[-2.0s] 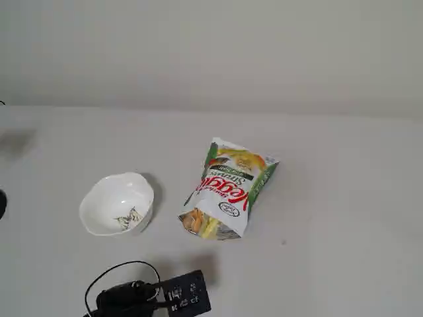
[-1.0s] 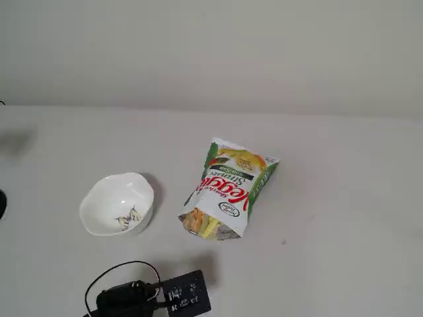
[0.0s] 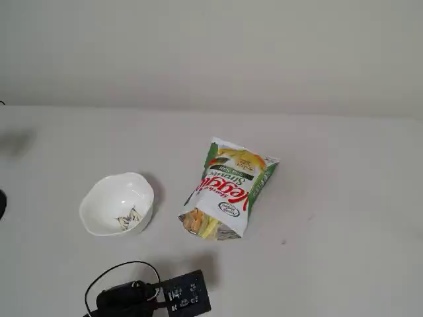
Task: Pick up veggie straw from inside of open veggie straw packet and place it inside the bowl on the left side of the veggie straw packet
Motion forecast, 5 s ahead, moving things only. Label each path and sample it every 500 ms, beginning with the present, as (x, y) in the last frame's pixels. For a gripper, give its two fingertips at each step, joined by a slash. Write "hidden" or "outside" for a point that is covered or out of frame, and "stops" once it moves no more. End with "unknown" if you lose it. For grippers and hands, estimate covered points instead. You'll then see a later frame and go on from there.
yellow veggie straw: (211, 227) (211, 227) hidden hidden (211, 227) hidden hidden hidden (224, 231) (181, 226) (126, 211)
black robot gripper: (144, 302)/(149, 306) (156, 296)/(161, 300) (177, 271)/(184, 276) (196, 247)/(205, 254) (202, 232)/(213, 242) (207, 224)/(220, 234) (211, 223)/(223, 233) (216, 226)/(222, 231) (218, 229)/(224, 234) (175, 227)/(182, 233) (121, 212)/(129, 218)

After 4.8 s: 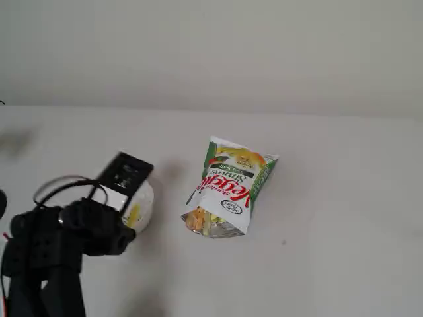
yellow veggie straw: (131, 219) (120, 199) (124, 213) stops
black robot gripper: (125, 221)/(133, 227) (115, 199)/(124, 205) (111, 203)/(123, 213) (101, 214)/(113, 222) (90, 226)/(101, 232) (130, 278)/(137, 284) (135, 290)/(141, 295) (139, 297)/(144, 302) stops

